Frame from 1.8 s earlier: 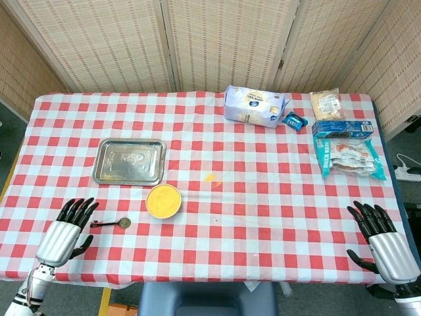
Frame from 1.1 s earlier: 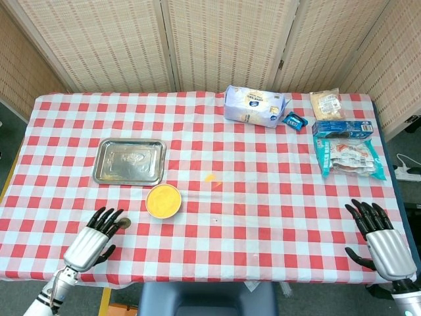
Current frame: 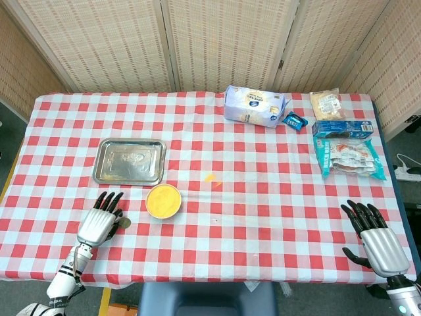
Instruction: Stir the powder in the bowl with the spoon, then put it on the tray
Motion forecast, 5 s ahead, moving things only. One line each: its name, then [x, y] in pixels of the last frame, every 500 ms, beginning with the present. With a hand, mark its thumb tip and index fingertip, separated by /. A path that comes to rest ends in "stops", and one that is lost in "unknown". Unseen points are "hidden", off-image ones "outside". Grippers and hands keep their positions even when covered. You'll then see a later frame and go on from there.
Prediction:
dark metal spoon: [112, 224] [112, 224] [111, 225] [110, 224] [110, 218] [133, 207] [150, 202] [153, 200] stops
left robot hand: [118, 224]/[121, 213] [114, 226]/[117, 216] [113, 226]/[116, 217] [113, 226]/[115, 217] [112, 220]/[114, 210] [134, 208]/[137, 199] [151, 203]/[155, 193] [148, 201]/[153, 189] [135, 199]/[139, 188] [131, 198]/[134, 188] [134, 197]/[138, 189]

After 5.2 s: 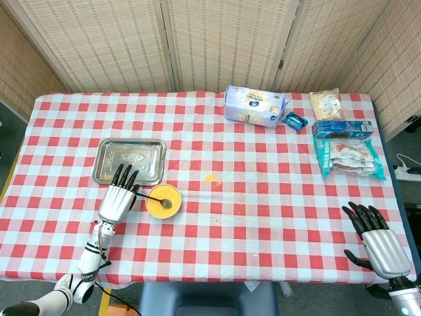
dark metal spoon: [153, 199] [153, 199] [151, 201] [150, 206] [149, 203] [154, 198] [157, 194] [155, 197] [150, 204] [151, 201] [157, 189]
left robot hand: [135, 197]/[138, 188] [136, 196]/[138, 188] [134, 197]/[137, 189] [132, 200]/[136, 192] [131, 199]/[133, 190] [136, 194]/[139, 184] [140, 190]/[144, 179] [139, 192]/[143, 183] [137, 200]/[141, 190] [136, 195]/[139, 185] [141, 184]/[145, 174]

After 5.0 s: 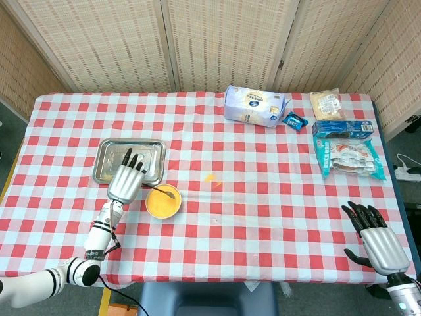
dark metal spoon: [157, 189] [152, 187] [149, 190] [145, 196] [146, 198] [146, 200] [152, 198] [158, 194] [146, 194] [145, 196] [151, 192]
left robot hand: [141, 184]/[145, 174] [141, 184]/[143, 173] [139, 188]/[141, 179] [136, 193]/[138, 185] [134, 193]/[136, 184] [137, 195]/[138, 185] [141, 192]/[143, 182] [145, 188]/[147, 178] [136, 190]/[137, 180] [137, 192]/[139, 182] [142, 188]/[144, 178]

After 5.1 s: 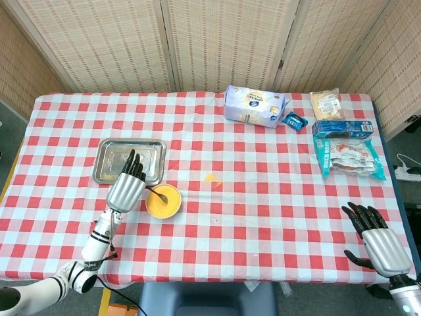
dark metal spoon: [151, 191] [154, 188] [153, 189] [149, 191] [143, 193] [141, 196] [146, 196] [145, 190] [135, 171] [130, 162] [135, 164]
left robot hand: [143, 187]/[144, 177] [143, 185]/[144, 175] [142, 186]/[144, 176] [141, 188]/[143, 180] [135, 190]/[137, 183] [132, 193]/[134, 186] [133, 190]/[136, 182] [130, 185]/[133, 177] [117, 168]/[120, 159] [111, 160]/[114, 145] [114, 163]/[118, 137]

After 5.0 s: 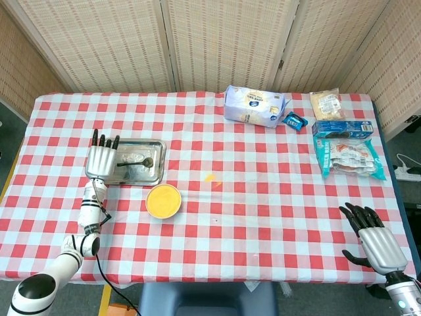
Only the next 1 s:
left robot hand: [114, 163]/[118, 137] [126, 174]/[130, 145] [117, 220]/[112, 180]

